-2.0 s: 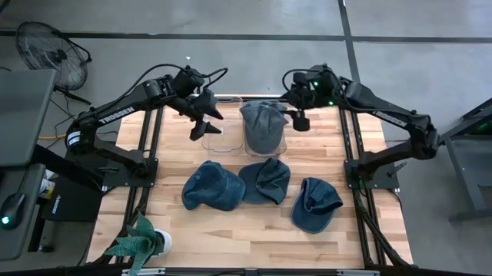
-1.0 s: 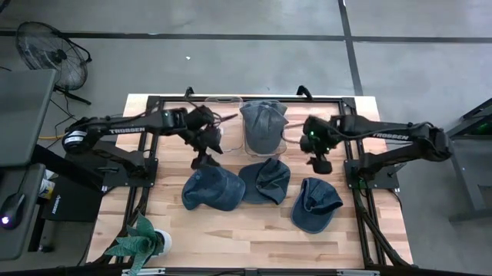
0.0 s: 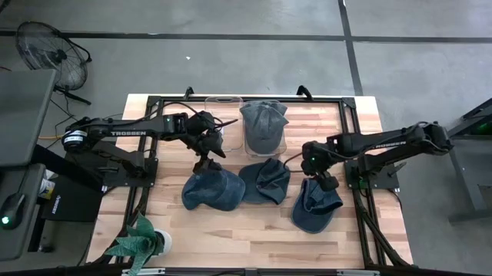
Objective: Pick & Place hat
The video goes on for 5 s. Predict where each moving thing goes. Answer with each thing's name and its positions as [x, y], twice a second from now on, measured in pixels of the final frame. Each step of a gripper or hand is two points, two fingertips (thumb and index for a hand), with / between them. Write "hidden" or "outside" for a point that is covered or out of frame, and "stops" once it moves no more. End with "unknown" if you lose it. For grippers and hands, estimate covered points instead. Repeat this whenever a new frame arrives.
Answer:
dark blue baseball cap: [316, 205] [316, 205] [316, 205] [316, 205] [315, 206] [311, 199] [305, 179] [295, 163] [283, 157] [280, 168] [291, 175]
robot's left gripper: [225, 158]/[221, 170] [224, 158]/[221, 170] [224, 158]/[221, 170] [224, 158]/[221, 170] [224, 158]/[221, 170] [225, 158]/[222, 170] [228, 157]/[226, 168] [235, 156]/[233, 166] [244, 154]/[241, 165] [246, 150]/[243, 161] [256, 150]/[252, 162]
robot's right gripper: [311, 179]/[306, 170] [308, 186]/[303, 176] [308, 189]/[303, 180] [307, 189]/[304, 183] [306, 187]/[306, 186] [307, 180]/[307, 180] [309, 165]/[309, 165] [307, 156]/[307, 156] [295, 143]/[295, 143] [285, 163]/[284, 163] [298, 165]/[298, 164]

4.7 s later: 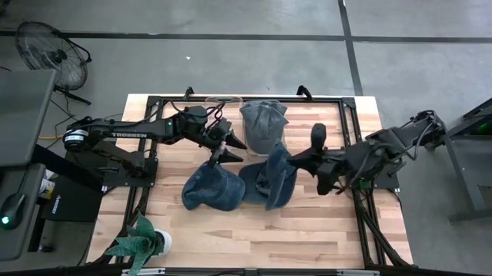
dark blue baseball cap: [279, 174] [299, 175] [307, 175] [301, 174] [301, 176] [297, 177] [290, 171] [286, 163] [286, 159] [277, 165] [257, 155]
robot's left gripper: [247, 149]/[243, 161] [262, 153]/[256, 165] [277, 151]/[267, 163] [282, 153]/[270, 165] [285, 145]/[275, 159] [280, 152]/[268, 165] [274, 164]/[259, 176] [272, 167]/[268, 171] [272, 170]/[271, 170] [274, 168]/[274, 168] [265, 157]/[265, 157]
robot's right gripper: [288, 162]/[288, 162] [310, 164]/[310, 164] [311, 160]/[311, 160] [310, 157]/[310, 157] [309, 159]/[309, 158] [304, 161]/[304, 161] [296, 148]/[296, 148] [290, 141]/[290, 141] [289, 142]/[289, 138] [299, 130]/[301, 117] [304, 139]/[306, 127]

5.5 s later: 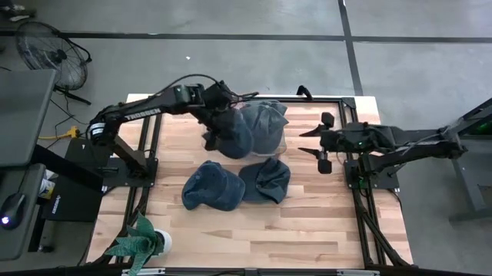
dark blue baseball cap: [234, 134] [228, 127] [221, 121] [223, 108] stops
hand on the left: outside outside outside [194, 274]/[198, 270] [195, 274]/[199, 268] [197, 274]/[200, 264] [199, 269]/[196, 258] [194, 271]/[191, 253] outside outside outside
robot's left gripper: [232, 138]/[232, 138] [221, 126]/[221, 126] [223, 120]/[223, 120] [223, 104]/[223, 104] [224, 108]/[224, 108] [226, 107]/[226, 107] [224, 100]/[224, 109] [221, 84]/[223, 96] [224, 84]/[227, 96] [233, 107]/[234, 119] [236, 126]/[235, 140]
robot's right gripper: [298, 148]/[299, 137] [292, 152]/[294, 141] [292, 152]/[294, 142] [291, 154]/[293, 143] [291, 154]/[293, 144] [291, 154]/[293, 144] [291, 154]/[293, 144] [292, 155]/[294, 145] [293, 159]/[294, 149] [294, 182]/[292, 171] [290, 197]/[288, 187]

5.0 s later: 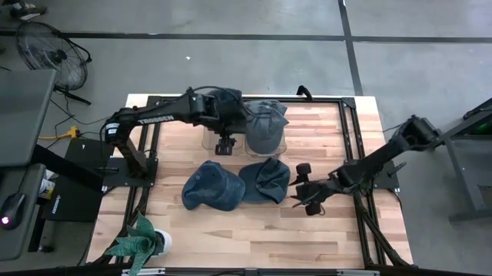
dark teal baseball cap: [264, 182] [264, 182] [266, 185] [269, 188] [268, 187] [254, 168] [239, 148] [234, 142] stops
robot's left gripper: [236, 126]/[235, 140] [234, 129]/[233, 142] [232, 129]/[232, 143] [231, 127]/[231, 141] [219, 124]/[220, 139] [220, 121]/[220, 137] [229, 108]/[229, 125] [233, 117]/[233, 133] [237, 127]/[235, 142] [236, 133]/[235, 141] [235, 137]/[235, 138]
robot's right gripper: [290, 197]/[288, 187] [281, 202]/[278, 190] [279, 202]/[278, 197] [278, 202]/[278, 202] [273, 190]/[273, 190] [263, 154]/[263, 154] [243, 138]/[243, 138] stops

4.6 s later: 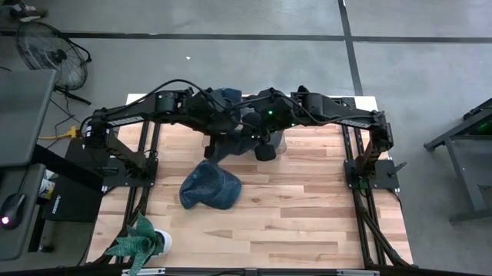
dark teal baseball cap: [234, 143] [233, 141] [231, 138] [230, 133] [229, 129] [227, 128] stops
robot's left gripper: [236, 135]/[236, 139] [234, 137]/[234, 138] [233, 134]/[233, 135] [227, 135]/[227, 136] [219, 125]/[218, 126] [215, 124]/[215, 125] [213, 124]/[213, 124] [210, 119]/[210, 120] [213, 119]/[213, 120] [214, 119]/[213, 120] [215, 116]/[215, 116]
robot's right gripper: [240, 137]/[240, 137] [244, 137]/[243, 136] [275, 139]/[273, 127] [280, 153]/[279, 142] [267, 148]/[266, 137] [265, 134]/[264, 124] [257, 114]/[255, 104] [249, 111]/[246, 102] [244, 109]/[241, 98] [241, 116]/[238, 104] [240, 124]/[235, 115]

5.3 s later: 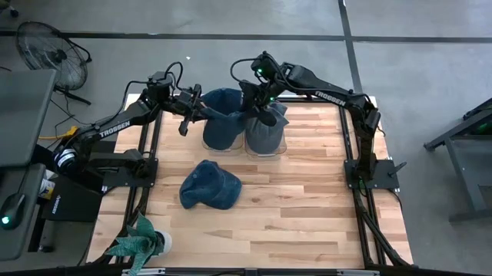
robot's left gripper: [216, 116]/[215, 116] [215, 112]/[214, 115] [208, 106]/[208, 111] [209, 106]/[208, 118] [200, 98]/[200, 116] [190, 103]/[190, 121] [185, 109]/[184, 128] [185, 113]/[183, 132] [183, 117]/[181, 135] [183, 120]/[181, 138] [183, 122]/[181, 139]
robot's right gripper: [238, 121]/[237, 118] [237, 116]/[237, 116] [234, 115]/[234, 115] [233, 115]/[233, 115] [234, 114]/[234, 114] [226, 109]/[226, 109] [223, 106]/[223, 105] [224, 110]/[224, 110] [222, 107]/[222, 97] [230, 115]/[228, 102] [250, 142]/[246, 129]

